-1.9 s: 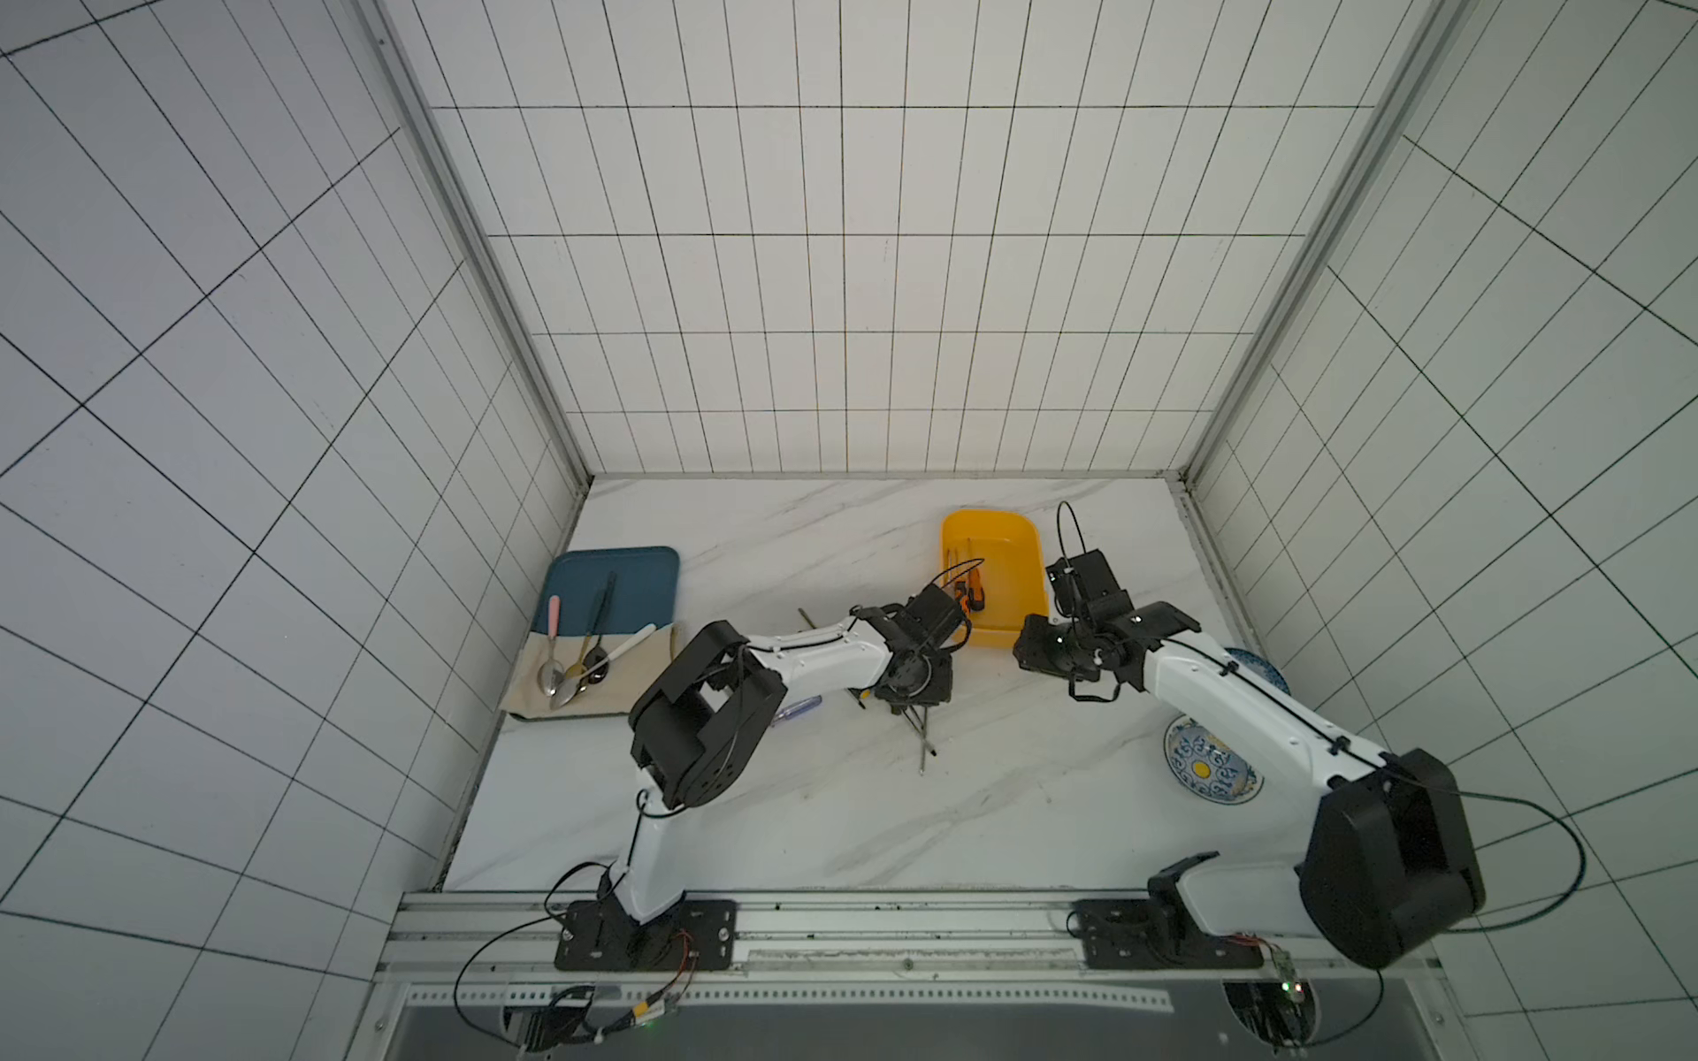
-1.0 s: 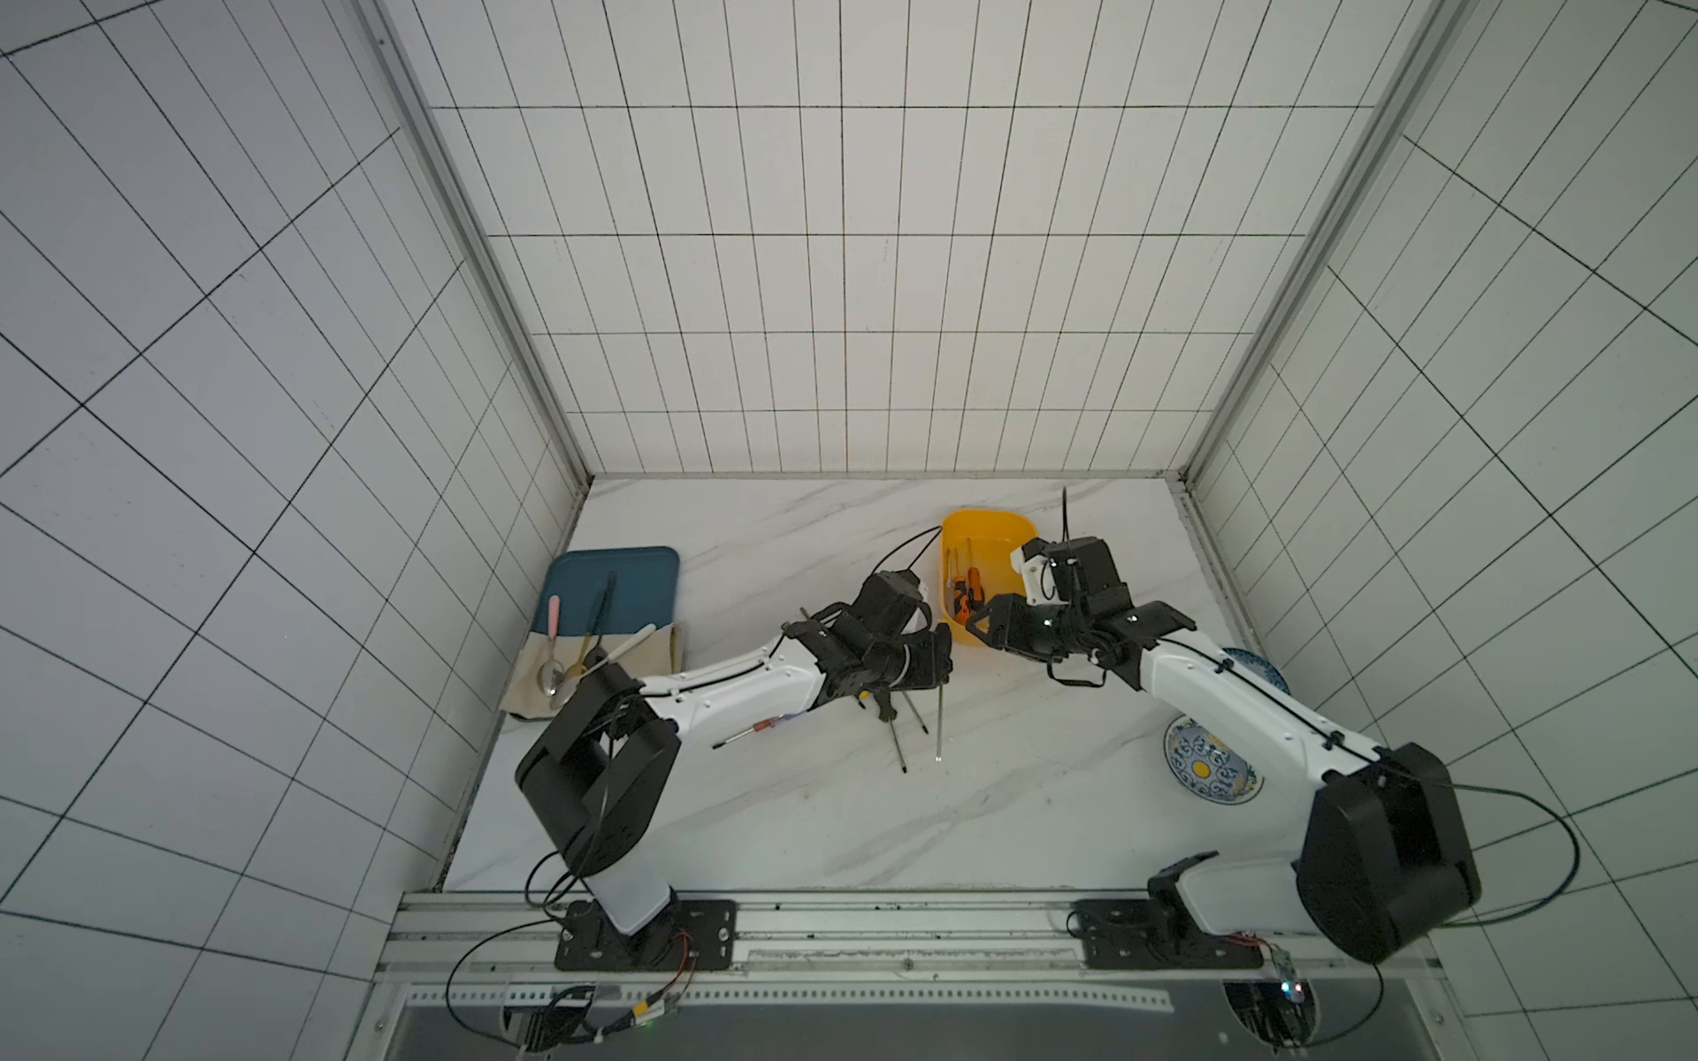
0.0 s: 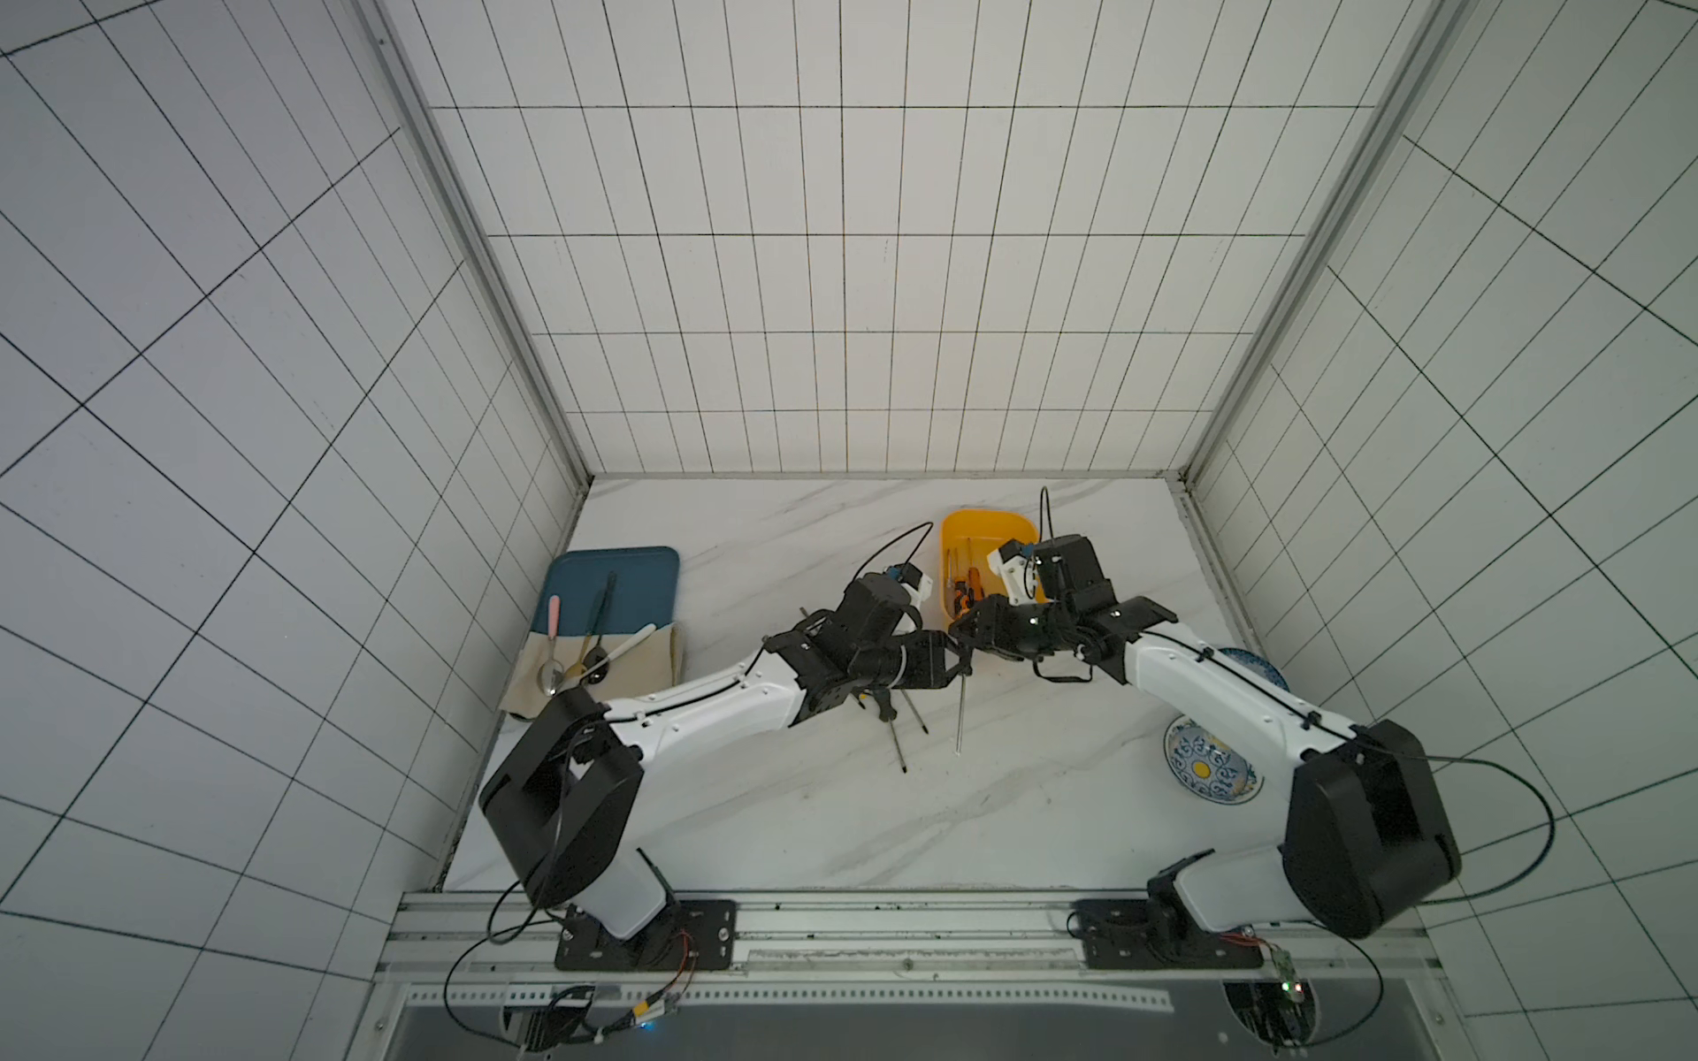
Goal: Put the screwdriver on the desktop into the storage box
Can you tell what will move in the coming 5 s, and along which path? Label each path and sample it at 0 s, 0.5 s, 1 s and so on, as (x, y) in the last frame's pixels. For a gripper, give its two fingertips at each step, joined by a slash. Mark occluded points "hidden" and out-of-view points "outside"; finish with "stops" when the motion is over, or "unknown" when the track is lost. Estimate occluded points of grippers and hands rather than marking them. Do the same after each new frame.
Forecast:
black-handled screwdriver: (963, 676) (995, 610) (1013, 574) (1008, 574) (999, 582) (997, 583) (995, 581) (995, 581) (995, 581) hidden (995, 581)
robot's left gripper: (943, 660)/(967, 659) (873, 663)/(898, 658) (842, 674)/(867, 667) (839, 679)/(864, 672) (836, 683)/(862, 676) (836, 682)/(861, 675) (822, 685)/(853, 676) (810, 672)/(844, 660) (807, 676)/(842, 663) (789, 687)/(822, 671) (784, 693)/(816, 676)
robot's right gripper: (951, 629)/(964, 634) (993, 561)/(1007, 566) (1018, 525)/(1032, 530) (1007, 535)/(1022, 539) (993, 552)/(1009, 555) (990, 550)/(1011, 553) (991, 524)/(1013, 528) (998, 547)/(1023, 552) (971, 598)/(996, 601) (919, 640)/(942, 638) (890, 648)/(912, 644)

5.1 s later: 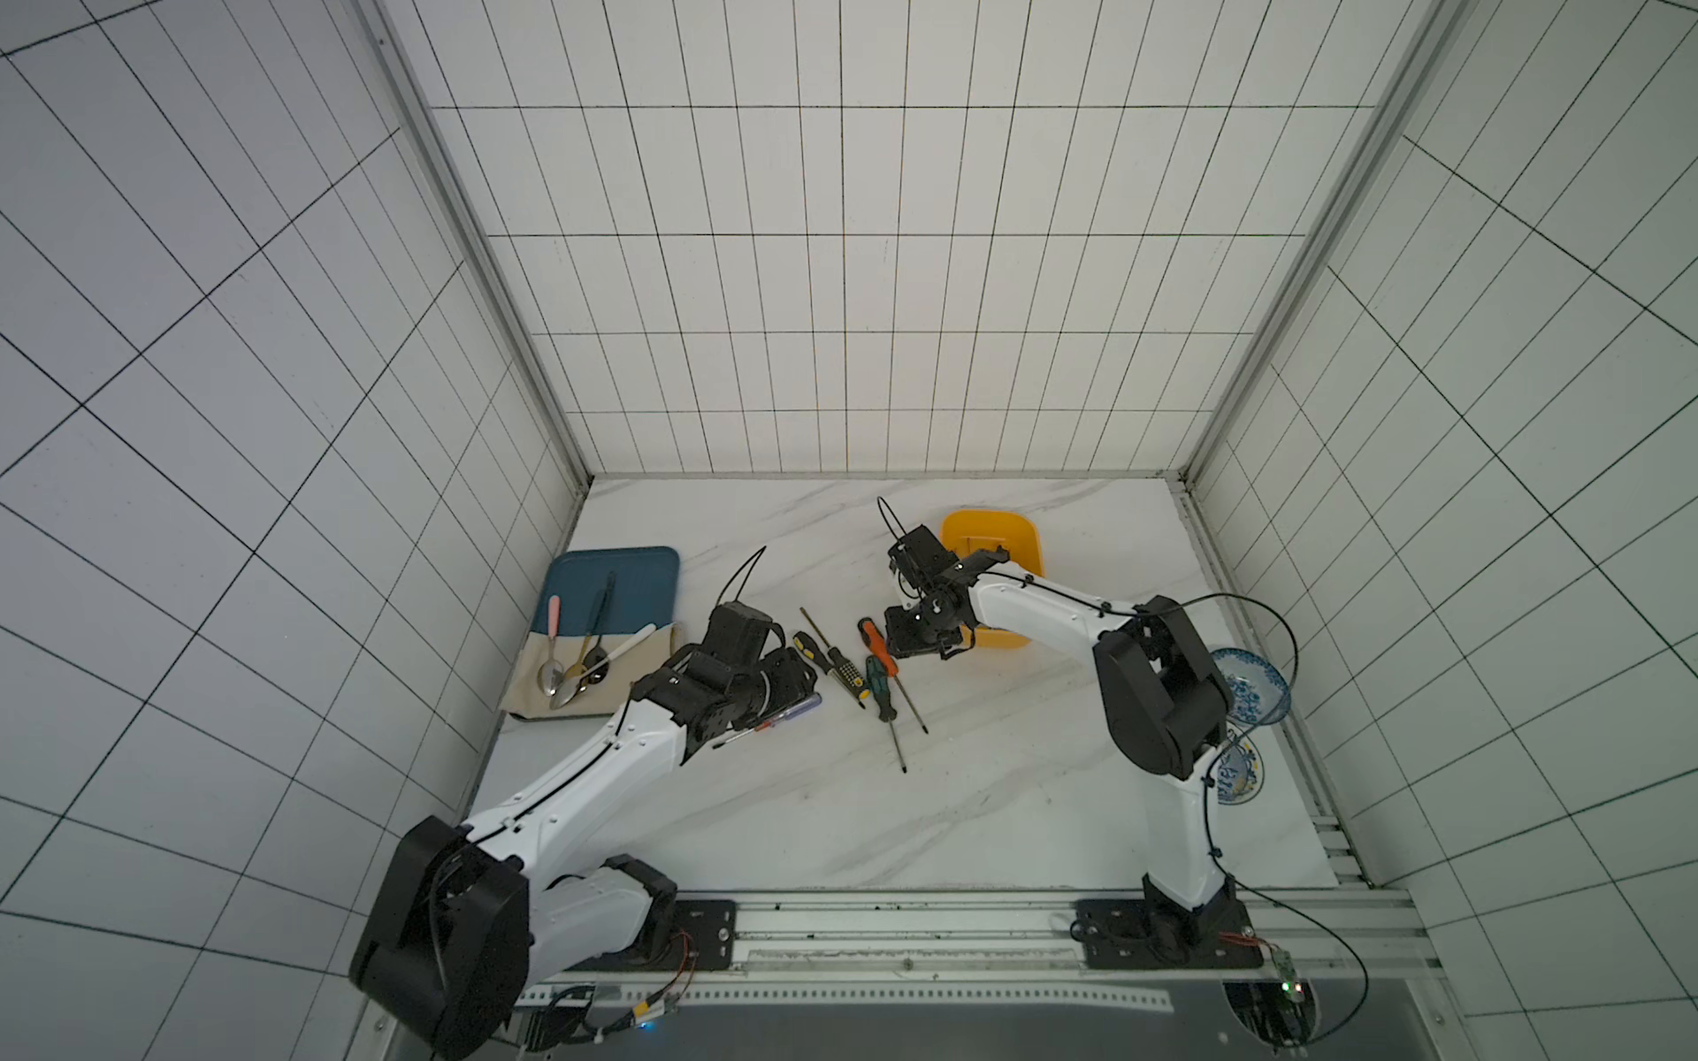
orange-handled screwdriver: (889, 668) (890, 665) (893, 663) (897, 663) (904, 656) (929, 614) (976, 578) (1019, 573) stops
robot's right gripper: (888, 650)/(909, 647) (882, 661)/(903, 657) (879, 663)/(899, 658) (885, 659)/(898, 656) (893, 656)/(906, 651) (912, 605)/(925, 602) (997, 534)/(1011, 536) (1017, 549)/(1030, 552) (1015, 562)/(1027, 564) (1011, 571)/(1030, 575) (1010, 531)/(1031, 535)

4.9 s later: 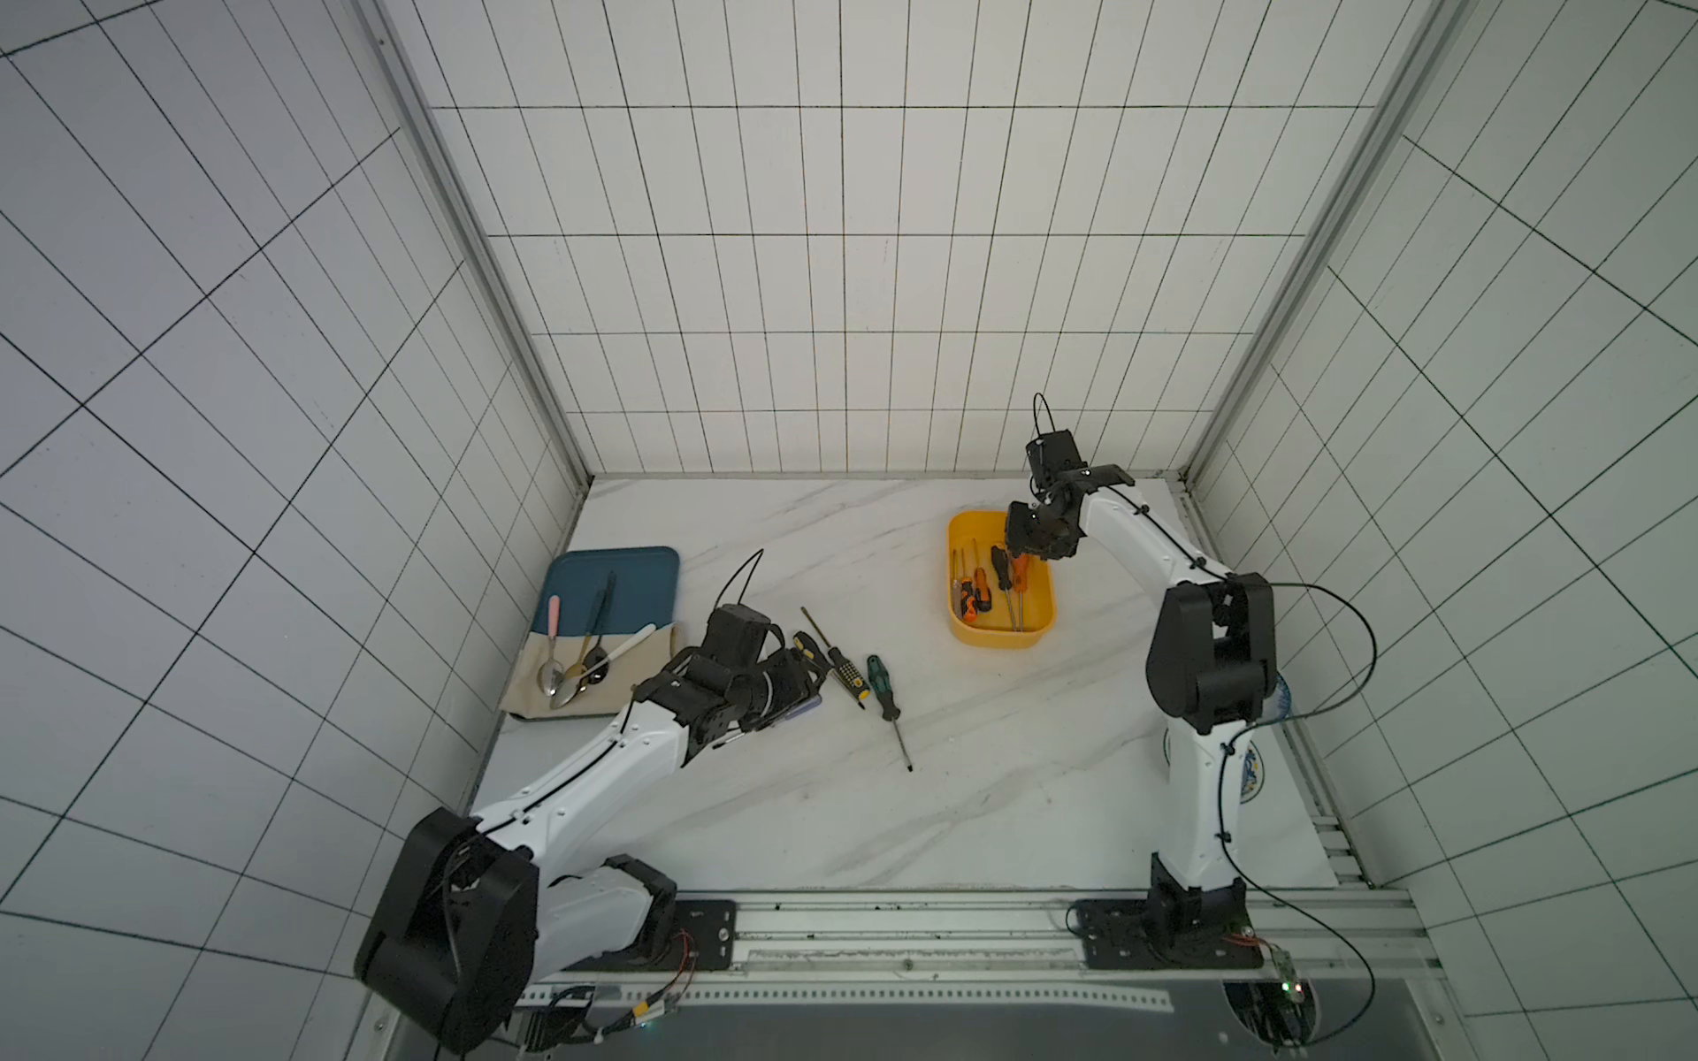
green-handled screwdriver: (889, 706) (889, 706) (889, 706) (889, 706) (887, 706) (892, 706) (900, 698) (928, 658) (976, 601) (1007, 564) (1002, 574)
robot's right gripper: (1011, 543)/(1032, 548) (982, 564)/(1005, 566) (931, 646)/(957, 643) (892, 687)/(920, 680) (880, 707)/(906, 699) (878, 709)/(899, 703) (888, 703)/(901, 699) (917, 654)/(931, 652) (968, 586)/(982, 587) (1008, 547)/(1021, 549) (999, 564)/(1012, 565)

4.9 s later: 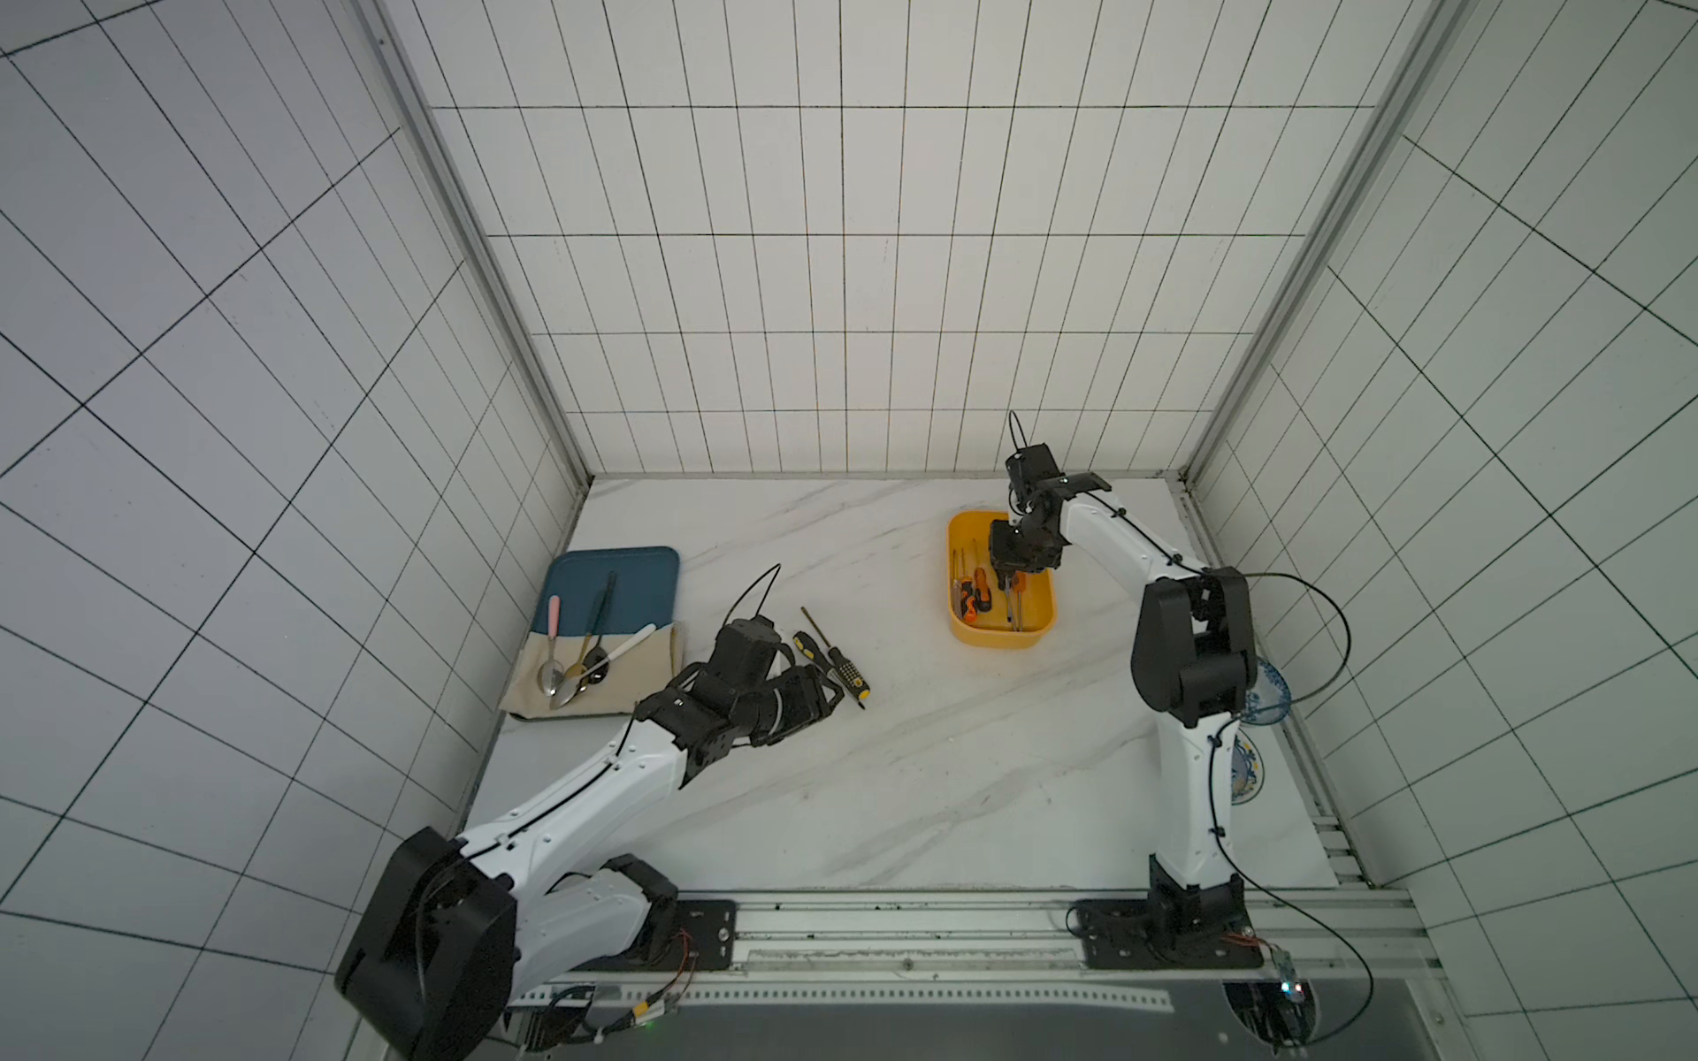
robot's left gripper: (810, 710)/(842, 693) (809, 712)/(841, 695) (809, 712)/(841, 695) (809, 712)/(841, 695) (802, 707)/(835, 689) (773, 701)/(809, 677) (751, 699)/(785, 673) stops
robot's right gripper: (1000, 563)/(1013, 564) (992, 568)/(1005, 569) (984, 572)/(998, 574) (981, 568)/(1001, 570) (981, 543)/(1004, 546) (926, 593)/(953, 593) (866, 658)/(893, 652) (841, 674)/(866, 665) (847, 684)/(868, 676) (861, 674)/(879, 667) (869, 668)/(884, 663)

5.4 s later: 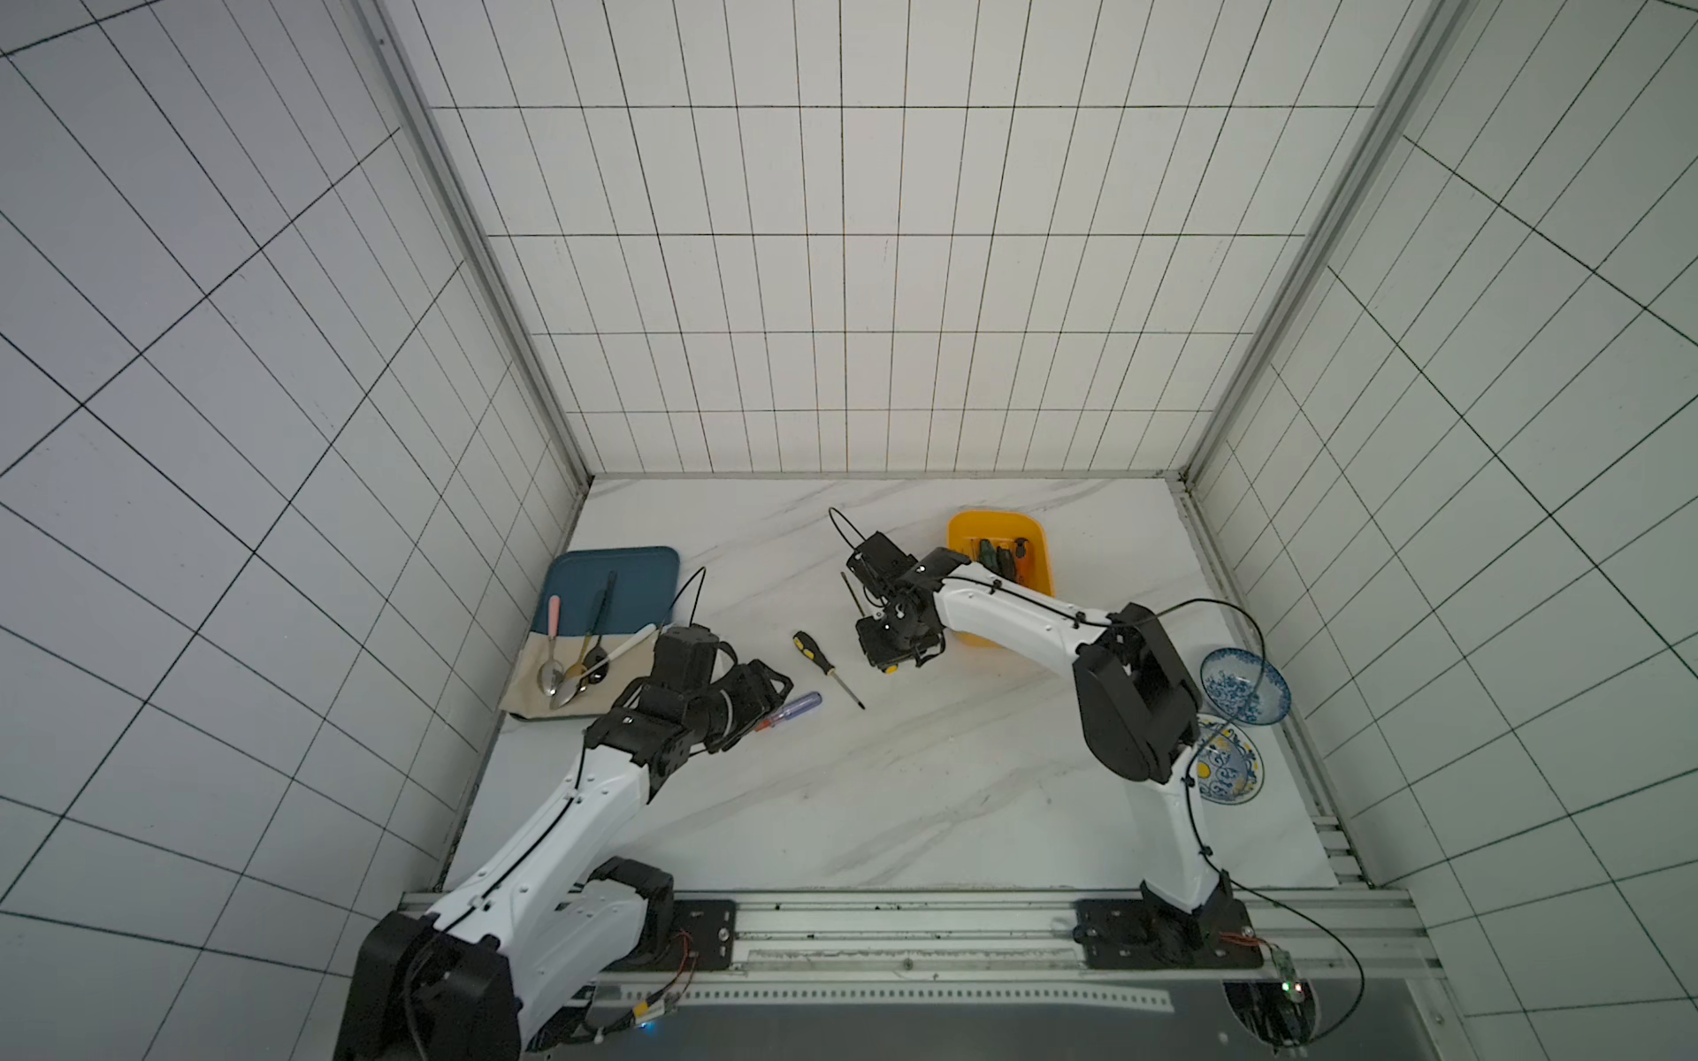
black screwdriver with yellow cap: (870, 629) (923, 576) (965, 568) (977, 570) (971, 579) stops
robot's left gripper: (760, 710)/(791, 684) (794, 711)/(828, 690) (826, 703)/(861, 686) (825, 703)/(861, 687) (823, 703)/(859, 687) (821, 702)/(857, 686) (817, 700)/(853, 684) (815, 701)/(852, 684) (795, 691)/(827, 672) (799, 669)/(828, 650) (798, 652)/(823, 635)
robot's right gripper: (876, 656)/(891, 652) (924, 609)/(940, 608) (968, 605)/(984, 606) (974, 608)/(989, 611) (965, 600)/(979, 602) (961, 603)/(981, 607) (961, 597)/(983, 601) (964, 579)/(986, 583) (956, 604)/(978, 606) (969, 635)/(991, 638) (970, 651)/(992, 654)

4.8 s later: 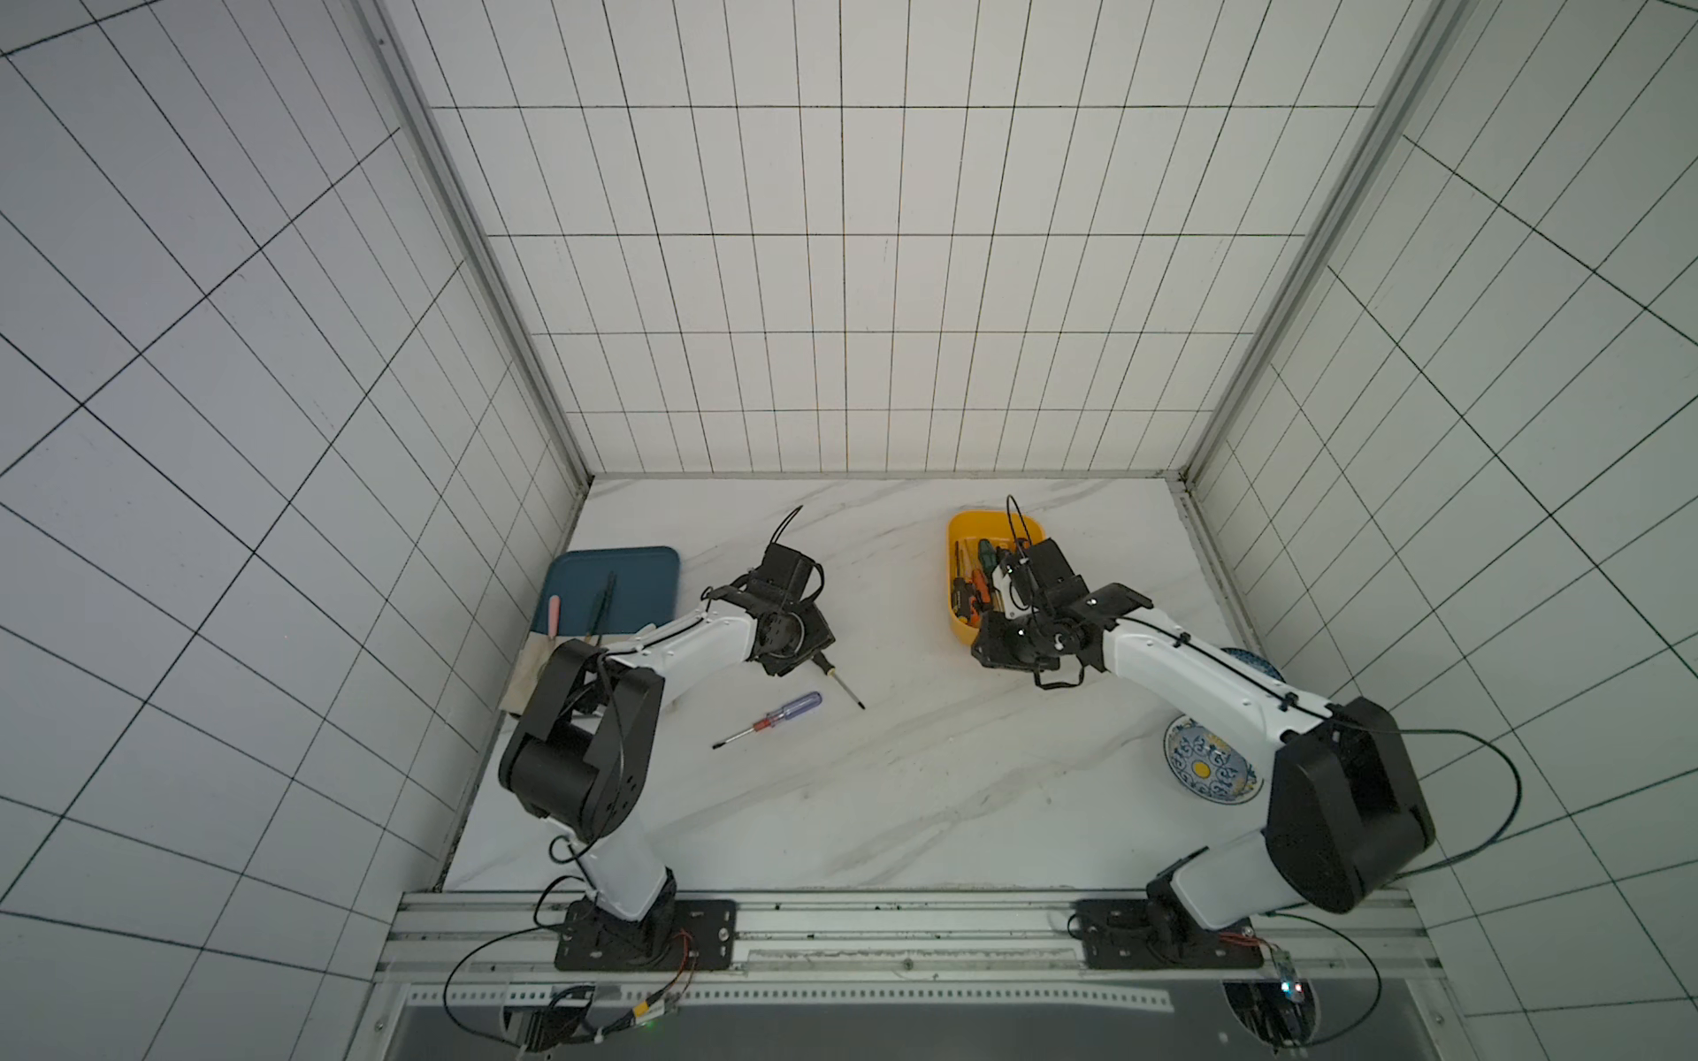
yellow-and-black striped screwdriver: (825, 666) (825, 666) (825, 666) (841, 658) (890, 655) (903, 659) (903, 659) (909, 655) (927, 636) (944, 617) (977, 576)
robot's left gripper: (800, 655)/(827, 637) (797, 650)/(820, 635) (807, 646)/(821, 637) (823, 636)/(836, 628) (877, 623)/(890, 615) (888, 625)/(900, 618) (884, 622)/(897, 615) (888, 623)/(900, 616) (886, 620)/(899, 613) (850, 616)/(874, 598) (813, 660)/(838, 641)
robot's right gripper: (972, 651)/(994, 654) (968, 652)/(990, 655) (966, 653)/(987, 656) (945, 657)/(970, 659) (914, 656)/(935, 657) (904, 655)/(923, 656) (905, 644)/(924, 645) (891, 647)/(906, 648) (892, 647)/(899, 647) (920, 628)/(928, 630) (977, 562)/(986, 564)

